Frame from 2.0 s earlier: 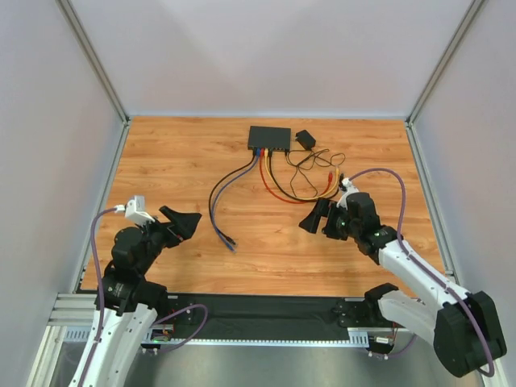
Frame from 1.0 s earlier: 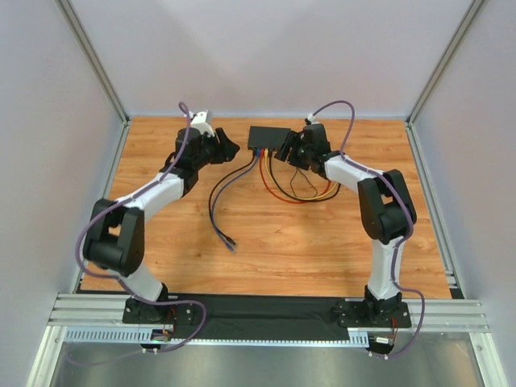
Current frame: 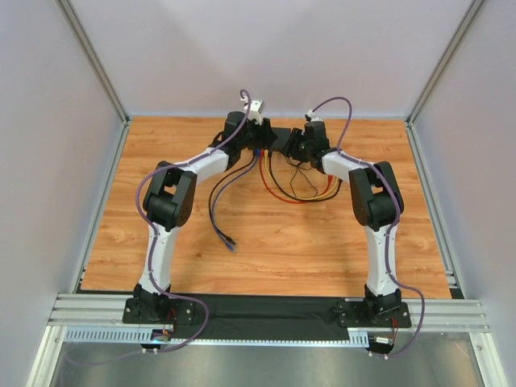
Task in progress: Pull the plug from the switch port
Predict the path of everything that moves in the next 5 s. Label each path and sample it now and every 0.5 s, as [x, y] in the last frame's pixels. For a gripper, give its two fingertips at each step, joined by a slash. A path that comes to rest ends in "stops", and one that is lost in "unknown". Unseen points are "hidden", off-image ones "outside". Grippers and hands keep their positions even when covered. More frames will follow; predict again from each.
black network switch: [269, 138] [269, 138] [269, 138] [269, 138] [270, 138] [270, 139] [272, 139] [276, 146] stops
black ethernet cable: [227, 196] [227, 196] [227, 196] [227, 196] [227, 196] [227, 196] [227, 196] [229, 205] [230, 209] stops
blue ethernet cable: [231, 198] [231, 198] [231, 198] [231, 198] [231, 198] [231, 198] [231, 199] [234, 210] stops
robot's left gripper: [267, 134]/[277, 136] [272, 137]/[283, 141] [264, 143]/[274, 145] [261, 149]/[269, 149] [265, 149]/[272, 149] [263, 153]/[272, 153] [268, 139]/[279, 144] [282, 141]/[291, 152] [278, 149]/[286, 160] stops
robot's right gripper: [283, 151]/[292, 154] [287, 151]/[296, 154] [286, 153]/[294, 156] [283, 155]/[290, 158] [282, 153]/[289, 156] [284, 152]/[287, 154] [288, 156]/[288, 156] [290, 163]/[290, 164] [291, 165]/[296, 166] [291, 166]/[295, 168] [288, 168]/[292, 170]

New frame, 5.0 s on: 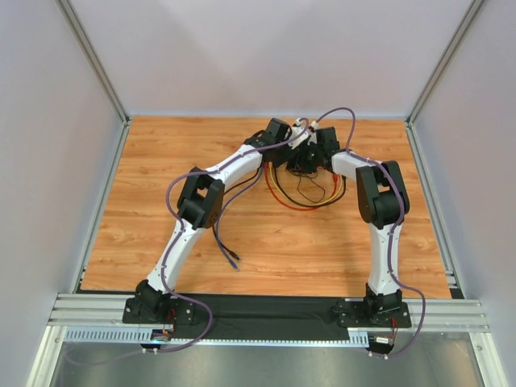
robot's left gripper: [274, 149]/[282, 159] [274, 150]/[282, 161] [274, 149]/[282, 160] [274, 145]/[283, 158] [274, 144]/[283, 157] [278, 148]/[285, 161] [277, 148]/[286, 161] [266, 140]/[278, 149] [266, 153]/[277, 154] [277, 164]/[286, 164] [287, 168]/[296, 168]
robot's right gripper: [288, 168]/[292, 170] [290, 165]/[293, 167] [289, 164]/[291, 165] [289, 162]/[290, 162] [289, 162]/[289, 163] [290, 167]/[290, 167] [286, 165]/[292, 169] [291, 166]/[297, 170] [297, 148]/[302, 152] [296, 152]/[301, 156] [295, 154]/[299, 156]

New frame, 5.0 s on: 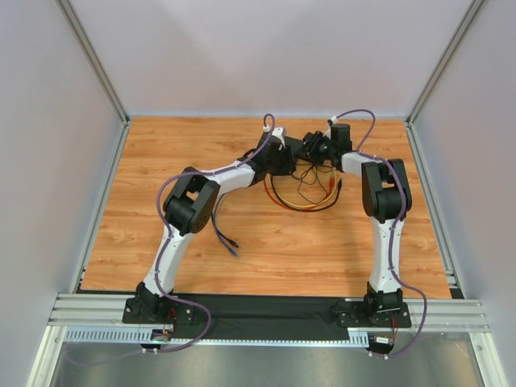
black network switch: [281, 148] [281, 148] [281, 148] [280, 147] [279, 147] [279, 147] [277, 146] [271, 143] stops
robot's left gripper: [287, 168]/[295, 168] [289, 167]/[296, 167] [291, 168]/[294, 168] [291, 168]/[291, 168] [291, 168]/[291, 168] [291, 169]/[291, 169] [289, 168]/[289, 168] [287, 171]/[287, 171] [284, 179]/[284, 179] [292, 170]/[292, 170] [300, 166]/[300, 166]
robot's right gripper: [295, 154]/[299, 156] [295, 154]/[298, 157] [294, 154]/[297, 157] [294, 152]/[296, 154] [292, 162]/[295, 166] [291, 161]/[294, 164] [290, 159]/[293, 162] [287, 154]/[289, 157] [285, 150]/[291, 157] [302, 147]/[320, 155] [302, 161]/[324, 164]

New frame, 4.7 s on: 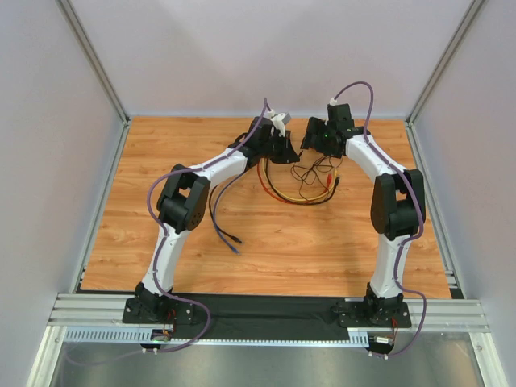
black power adapter with thin cord: [312, 162] [311, 162] [311, 163] [316, 155] [339, 139] [375, 130] [392, 140] [377, 161] [366, 174] [369, 177] [370, 177]
robot's left gripper: [299, 160]/[299, 160] [295, 167]/[295, 167] [291, 164]/[292, 164] [282, 172]/[290, 172] [279, 153]/[287, 154] [280, 156]/[288, 157] [281, 156]/[289, 157] [280, 157]/[287, 158] [259, 147]/[267, 147] [245, 140]/[254, 141] [243, 147]/[252, 148]
robot's right gripper: [302, 148]/[324, 154] [300, 168]/[321, 170] [301, 170]/[314, 169] [321, 159]/[321, 159] [373, 101]/[373, 101] [438, 111]/[438, 111] [471, 110]/[471, 110] [382, 137]/[382, 137] [373, 159]/[389, 164] [331, 134]/[355, 139] [276, 142]/[291, 146]

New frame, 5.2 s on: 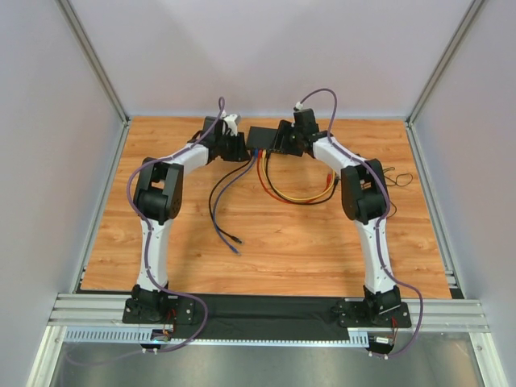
black ethernet cable: [227, 196] [233, 201] [239, 206] stops
blue ethernet cable: [231, 201] [239, 206] [246, 210] [252, 211] stops
robot's left gripper: [242, 158]/[250, 158] [248, 170]/[251, 170] [258, 178]/[262, 178] [246, 168]/[257, 169] [266, 129]/[274, 131] [267, 147]/[273, 148] stops
robot's right gripper: [272, 148]/[285, 152] [270, 152]/[282, 157] [275, 153]/[285, 159] [279, 154]/[286, 161] [276, 156]/[281, 162] [276, 156]/[280, 162] [275, 155]/[278, 160] stops

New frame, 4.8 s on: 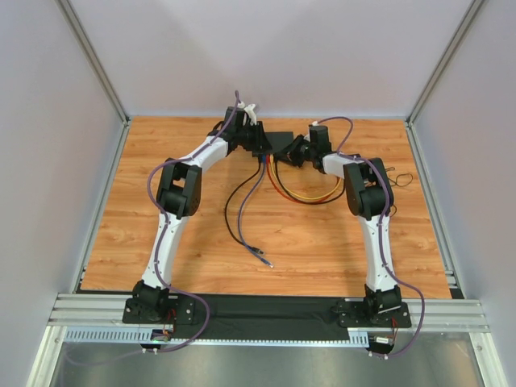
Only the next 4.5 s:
black ethernet cable: [310, 186] [310, 186] [309, 188] [303, 194] [309, 205] [321, 245] [330, 253] [334, 257] stops
robot's left gripper: [267, 148]/[271, 147] [267, 148]/[271, 148] [267, 148]/[271, 148] [266, 148]/[271, 147] [266, 150]/[273, 150] [266, 146]/[272, 147] [265, 150]/[271, 151] [265, 150]/[271, 151] [264, 152]/[270, 154] [263, 132]/[269, 133]
robot's right gripper: [276, 157]/[277, 158] [276, 157]/[276, 158] [275, 159]/[276, 161] [277, 162]/[277, 163] [291, 154]/[292, 155] [300, 218]/[302, 219] [301, 223]/[302, 224] [290, 220]/[303, 222] [270, 152]/[289, 155] [282, 141]/[291, 146]

